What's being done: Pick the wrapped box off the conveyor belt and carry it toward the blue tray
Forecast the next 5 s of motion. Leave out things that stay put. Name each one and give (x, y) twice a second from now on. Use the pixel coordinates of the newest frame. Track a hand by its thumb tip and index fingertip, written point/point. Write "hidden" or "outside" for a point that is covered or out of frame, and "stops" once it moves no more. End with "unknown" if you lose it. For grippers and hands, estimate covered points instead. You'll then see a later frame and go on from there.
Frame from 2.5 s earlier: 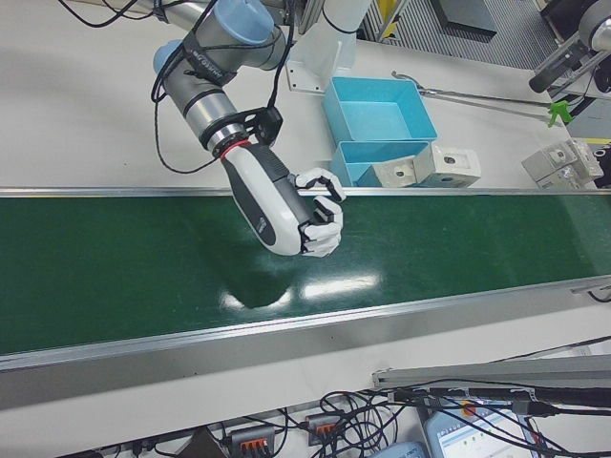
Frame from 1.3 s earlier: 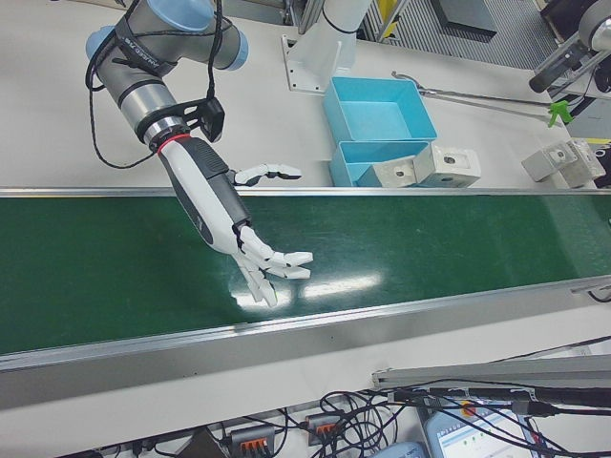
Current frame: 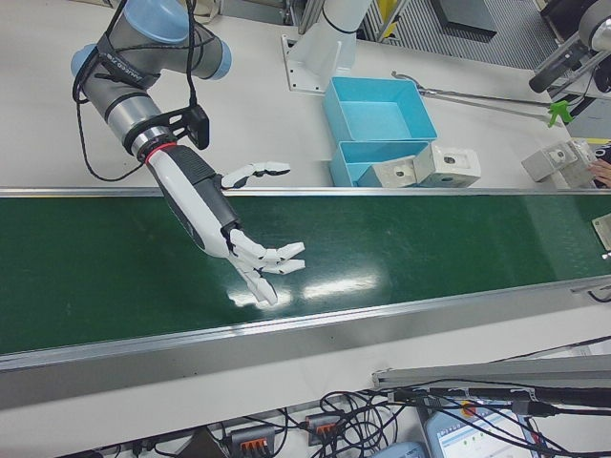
plastic-wrapped beige box: (609, 230) (606, 229) (603, 229) (600, 228) (595, 227) (590, 226) (585, 226) (580, 225) (575, 225) (569, 225) (563, 225)
beige box with holes: (550, 160) (550, 160) (550, 160) (550, 160) (581, 158) (608, 156) hidden hidden hidden hidden hidden
white five-fingered robot hand: (289, 169)/(304, 246) (286, 170)/(299, 249) (283, 172)/(293, 252) (280, 174)/(288, 255) (278, 176)/(286, 257) (276, 178)/(284, 260) (276, 178)/(283, 260) (275, 177)/(283, 260) (276, 177)/(284, 260) (280, 177)/(290, 260) (308, 192)/(321, 255)

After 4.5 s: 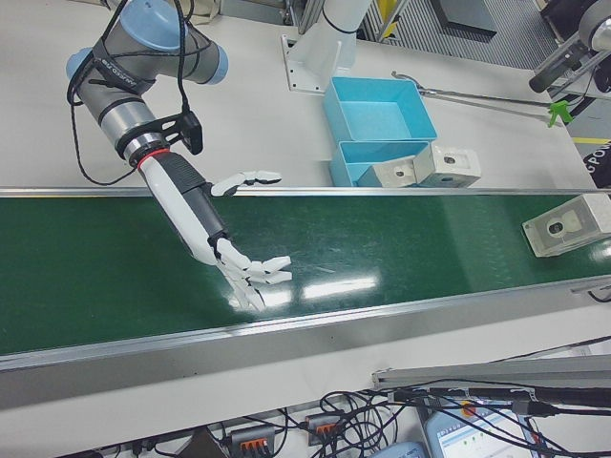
plastic-wrapped beige box: (569, 225) (563, 225) (556, 225) (547, 226) (538, 226) (527, 227) (516, 227) (506, 228) (495, 228) (484, 229) (473, 229)
white five-fingered robot hand: (281, 177)/(290, 260) (309, 193)/(323, 254) (336, 205)/(353, 250) (356, 200)/(371, 249) (376, 196)/(388, 248) (380, 193)/(393, 249) (381, 191)/(395, 251) stops

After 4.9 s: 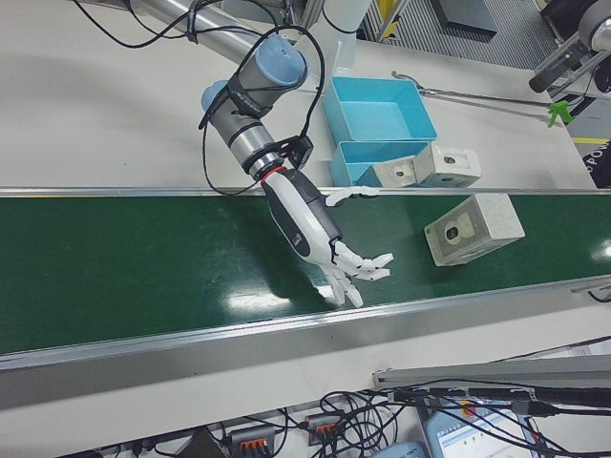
plastic-wrapped beige box: (475, 229) (463, 230) (451, 230) (439, 231) (426, 231) (413, 232) (400, 232) (391, 230) (389, 219) (406, 172) (424, 125)
white five-fingered robot hand: (379, 193)/(392, 256) (383, 193)/(397, 254) (385, 193)/(399, 252) (383, 196)/(397, 255) (382, 197)/(394, 258) (382, 196)/(395, 260) (381, 198)/(397, 259) (380, 198)/(401, 257) (380, 190)/(409, 247) (391, 146)/(422, 198) (402, 102)/(436, 149)

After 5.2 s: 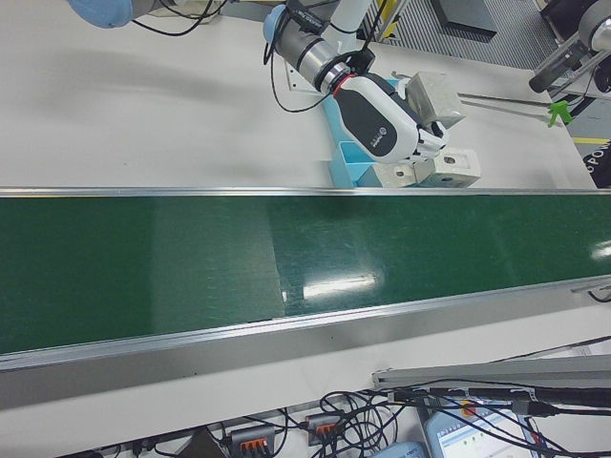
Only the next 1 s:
plastic-wrapped beige box: (432, 103) (431, 120) (431, 137)
white five-fingered robot hand: (407, 82)/(442, 127) (414, 90)/(447, 141) (420, 98)/(451, 155)

